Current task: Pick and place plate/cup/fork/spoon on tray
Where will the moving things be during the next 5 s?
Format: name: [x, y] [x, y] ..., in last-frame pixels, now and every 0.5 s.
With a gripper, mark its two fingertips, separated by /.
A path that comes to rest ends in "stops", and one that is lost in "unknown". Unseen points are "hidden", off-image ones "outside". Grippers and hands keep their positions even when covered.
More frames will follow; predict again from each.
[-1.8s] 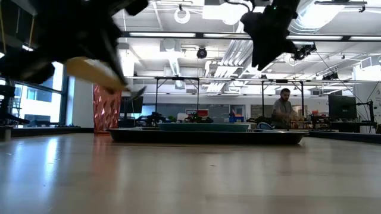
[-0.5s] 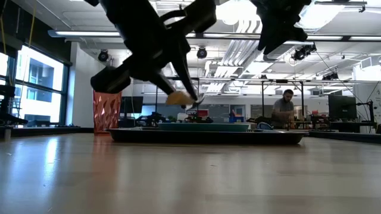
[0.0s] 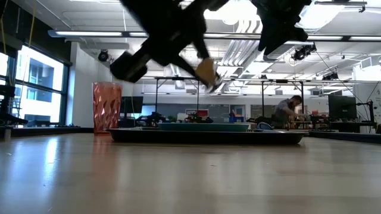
metal spoon with wooden handle: [208, 75] [223, 49] [256, 81] [255, 120] [248, 148] [252, 151] stops
robot's left gripper: [211, 82]/[216, 78] [222, 59]/[226, 55] [255, 88]/[260, 85] [253, 118]/[259, 115] [247, 149]/[253, 146] [245, 150]/[260, 144] [248, 134]/[263, 127] [211, 78]/[222, 72] [162, 15]/[166, 9] outside [92, 0]/outside
robot's right gripper: [261, 52]/[266, 55] [262, 52]/[267, 55] [264, 53]/[269, 56] [265, 53]/[269, 57] [266, 54]/[271, 57] [266, 54]/[271, 57] [266, 54]/[271, 57] [277, 54]/[282, 57] [290, 40]/[297, 45] [298, 39]/[310, 44] [252, 45]/[266, 53]

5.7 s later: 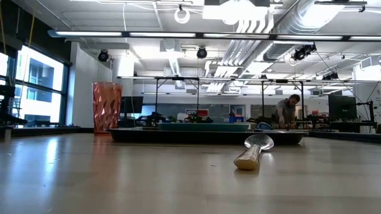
metal spoon with wooden handle: [253, 152] [253, 152] [253, 152] [253, 152] [253, 152] [253, 152] [259, 153] [262, 153] [259, 128] [254, 96] [249, 65]
robot's right gripper: outside [206, 22]/[220, 29] [223, 70]/[240, 74] [242, 104]/[260, 105] [244, 116]/[261, 118] [251, 133]/[270, 134] [253, 151]/[272, 152] [263, 158]/[269, 158] [264, 135]/[267, 135] [263, 94]/[265, 94] [251, 66]/[253, 66]

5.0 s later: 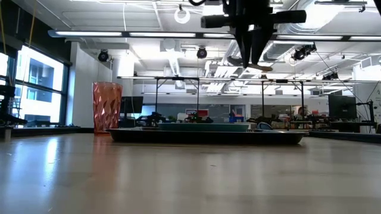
metal spoon with wooden handle: [249, 65] [280, 67] [274, 93] [271, 100] [270, 118] [271, 126] [271, 128] [270, 129] [271, 131] stops
robot's left gripper: outside [98, 7]/[98, 3] [112, 10]/[114, 6] [128, 22]/[131, 20] [133, 35]/[137, 33] [130, 37]/[133, 36] stops
robot's right gripper: [251, 66]/[253, 66] [280, 70]/[282, 70] [274, 95]/[275, 95] [273, 103]/[275, 104] [273, 118]/[274, 118] [272, 128]/[273, 128] [273, 130]/[275, 130] [272, 130]/[274, 130] [273, 135]/[275, 135] [273, 137]/[276, 137] [270, 137]/[278, 137]

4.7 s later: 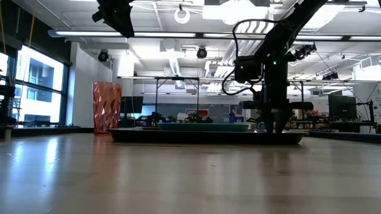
robot's left gripper: [130, 38]/[133, 37] [130, 38]/[133, 37] [130, 38]/[133, 37] [130, 38]/[133, 37] [130, 38]/[133, 37] [130, 38]/[133, 37] [130, 38]/[133, 37] [127, 40]/[131, 39] [118, 55]/[123, 55] [106, 72]/[110, 72] [106, 80]/[109, 80]
robot's right gripper: [271, 137]/[277, 137] [270, 137]/[278, 137] [267, 130]/[275, 130] [268, 134]/[276, 133] [269, 136]/[278, 136] [268, 135]/[277, 134] [262, 113]/[271, 114] [258, 83]/[265, 86] [255, 76]/[262, 79] stops

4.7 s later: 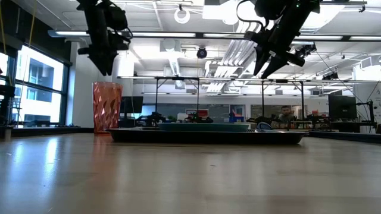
pink textured plastic cup: [107, 108] [107, 108] [107, 108] [110, 105] [117, 99] [142, 82] [157, 79] [158, 88] [155, 99] [153, 108] [152, 108]
robot's left gripper: [105, 75]/[109, 75] [104, 84]/[107, 84] [103, 89]/[106, 89] [104, 91]/[105, 91] [106, 83]/[106, 83] [134, 63]/[134, 63] [146, 57]/[146, 57] [150, 78]/[150, 78] [145, 89]/[145, 89] stops

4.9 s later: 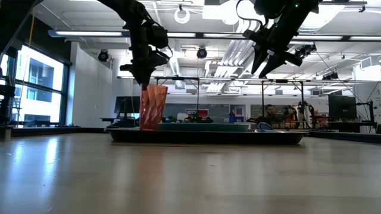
robot's left gripper: [144, 89]/[145, 89] [144, 89]/[145, 89] [143, 89]/[148, 89] [143, 89]/[147, 89] [142, 89]/[147, 89] [141, 89]/[145, 89] [141, 87]/[145, 87] [137, 67]/[141, 67] [137, 36]/[141, 33] [121, 24]/[122, 17] [94, 9]/outside
robot's right gripper: [253, 74]/[260, 77] [253, 74]/[260, 77] [253, 74]/[260, 77] [253, 74]/[260, 77] [253, 74]/[260, 77] [253, 74]/[260, 77] [253, 74]/[260, 77] [253, 74]/[259, 77] [252, 74]/[259, 77] [251, 73]/[258, 77] [234, 57]/[240, 63]

